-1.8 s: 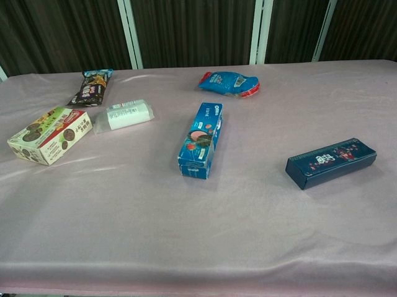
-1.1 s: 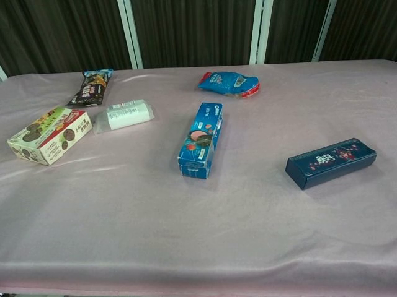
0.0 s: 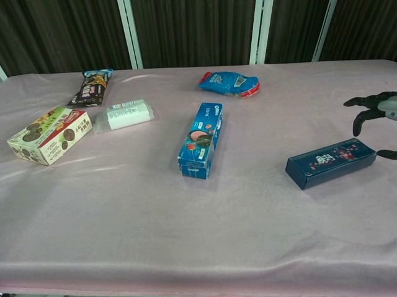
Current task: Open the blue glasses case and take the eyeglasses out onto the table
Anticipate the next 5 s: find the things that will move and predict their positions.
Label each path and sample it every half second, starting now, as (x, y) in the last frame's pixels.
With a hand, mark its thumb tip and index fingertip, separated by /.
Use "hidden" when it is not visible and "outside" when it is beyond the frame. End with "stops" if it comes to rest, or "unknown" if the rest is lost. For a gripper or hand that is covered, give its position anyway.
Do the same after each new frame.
dark blue glasses case: (331, 163) (330, 164) (329, 164) (329, 161) (328, 159) (328, 160) (328, 160) (320, 173) (328, 194) (359, 201) (372, 193)
wire-frame eyeglasses: hidden hidden hidden hidden hidden hidden hidden hidden (347, 192) (367, 186) (368, 175)
right robot hand: (377, 153)/(355, 136) (369, 156)/(350, 142) (367, 153)/(351, 144) (349, 127)/(335, 123) (332, 112)/(316, 98) (349, 153)/(316, 121) (335, 181)/(305, 158) (353, 212)/(316, 188) (388, 243)/(366, 221) (396, 216)/(395, 194) (396, 175)/(388, 157)

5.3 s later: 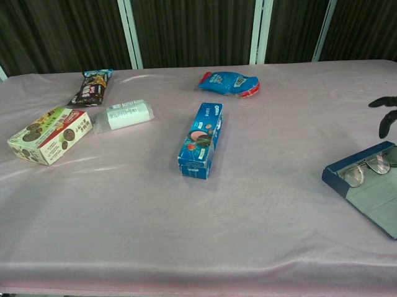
dark blue glasses case: (377, 188) (377, 188) (377, 188) (376, 188) (372, 185) (352, 175) (317, 162) (297, 148) (314, 136) (325, 133) (324, 134)
wire-frame eyeglasses: (366, 170) (366, 170) (366, 170) (366, 170) (362, 166) (342, 157) (308, 151) (302, 166) (314, 180) stops
right robot hand: (396, 153)/(381, 138) (379, 150)/(362, 139) (371, 158)/(359, 150) (366, 159)/(358, 154) (362, 156)/(356, 151) (343, 146)/(338, 140) (308, 134)/(304, 126) (293, 121)/(289, 112) (311, 112)/(308, 104) (317, 111)/(306, 88) (336, 142)/(319, 118)

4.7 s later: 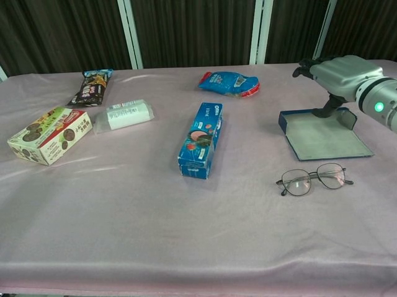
wire-frame eyeglasses: (314, 179) (314, 179) (314, 179) (314, 179) (315, 180) (318, 180) (295, 173) (201, 192) (169, 203) (164, 206) (164, 206)
right robot hand: (312, 112)/(293, 76) (356, 168)/(341, 155) (346, 170)/(336, 162) (328, 174)/(321, 167) (321, 177)/(318, 174) (319, 176)/(317, 175) (297, 168)/(295, 167) (206, 186)/(204, 184) (175, 197)/(155, 164) (283, 172)/(242, 120) outside

